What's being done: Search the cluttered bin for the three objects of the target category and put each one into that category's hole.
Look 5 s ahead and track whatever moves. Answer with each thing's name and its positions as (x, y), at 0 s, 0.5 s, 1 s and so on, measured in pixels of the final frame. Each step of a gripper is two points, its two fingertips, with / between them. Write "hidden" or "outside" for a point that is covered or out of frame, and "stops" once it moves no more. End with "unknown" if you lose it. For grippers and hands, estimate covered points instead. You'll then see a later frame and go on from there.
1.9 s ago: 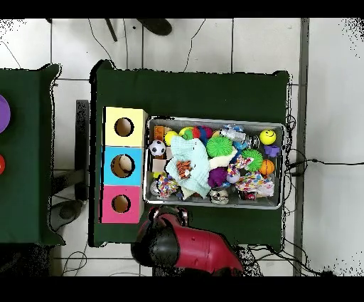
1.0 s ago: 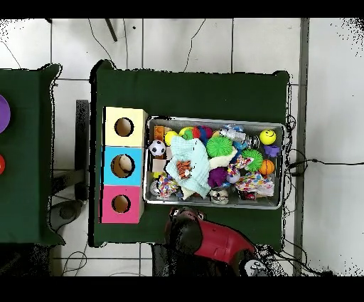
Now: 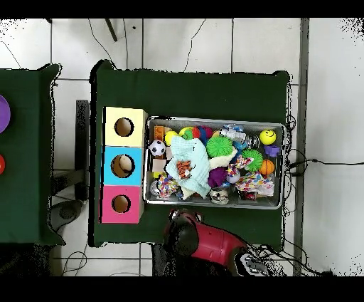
gripper: (182, 210)/(192, 211) (175, 204)/(185, 205) (174, 201)/(185, 203) (173, 200)/(184, 202) (166, 201)/(177, 203) (167, 194)/(178, 196) (167, 191)/(178, 194) (168, 186)/(179, 188) (167, 180)/(177, 183) (160, 177)/(171, 180) (153, 183)/(163, 186)

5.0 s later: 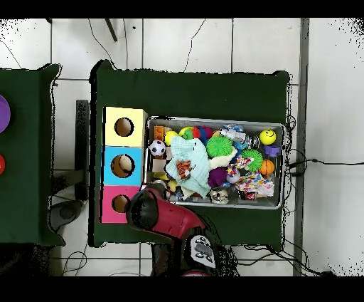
gripper: (153, 184)/(163, 186) (153, 187)/(164, 189) (155, 185)/(165, 188) (161, 185)/(161, 185) (161, 187)/(161, 187) (163, 184)/(163, 184) (161, 175)/(161, 175) (154, 156)/(154, 156) (149, 133)/(149, 133) (143, 122)/(143, 122) (133, 122)/(133, 122)

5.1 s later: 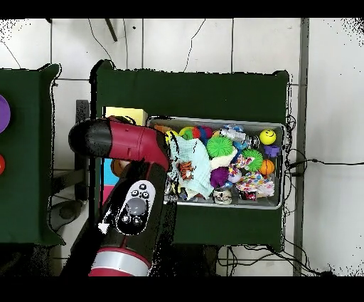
gripper: (131, 123)/(131, 123) (123, 125)/(123, 125) (123, 125)/(123, 125) (118, 123)/(129, 127) (118, 123)/(129, 127) (118, 120)/(130, 124) (116, 116)/(128, 119) (119, 112)/(131, 116) (127, 115)/(127, 115) (129, 124)/(129, 124) (128, 134)/(128, 134)

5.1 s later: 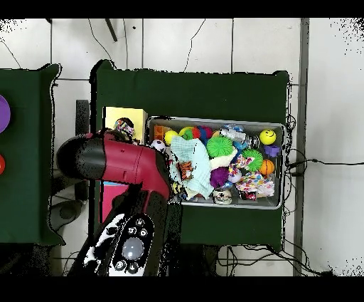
gripper: (128, 135)/(128, 135) (123, 137)/(123, 137) (122, 139)/(122, 139) (127, 137)/(127, 137) (126, 136)/(126, 136) (125, 134)/(125, 134) (123, 136)/(123, 136) (123, 135)/(123, 135) (117, 124)/(117, 124) (117, 116)/(117, 116) (122, 117)/(122, 117)

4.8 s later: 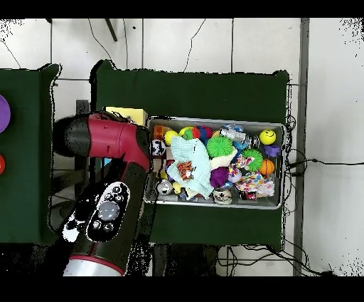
gripper: (122, 117)/(122, 117) (121, 117)/(121, 117) (114, 120)/(114, 120) (115, 122)/(115, 122) (115, 123)/(115, 123) (114, 121)/(114, 121) (114, 119)/(114, 119) (114, 119)/(114, 119) (116, 123)/(116, 123) (120, 124)/(120, 124) (124, 123)/(124, 123)

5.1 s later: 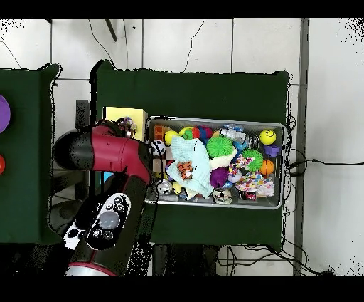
gripper: (125, 123)/(125, 123) (125, 122)/(125, 122) (126, 124)/(126, 124) (126, 124)/(126, 124) (122, 129)/(122, 129) (120, 131)/(120, 131) (153, 122)/(153, 122) (186, 134)/(188, 135) (192, 146)/(203, 152) (204, 157)/(215, 163) (207, 164)/(218, 169)

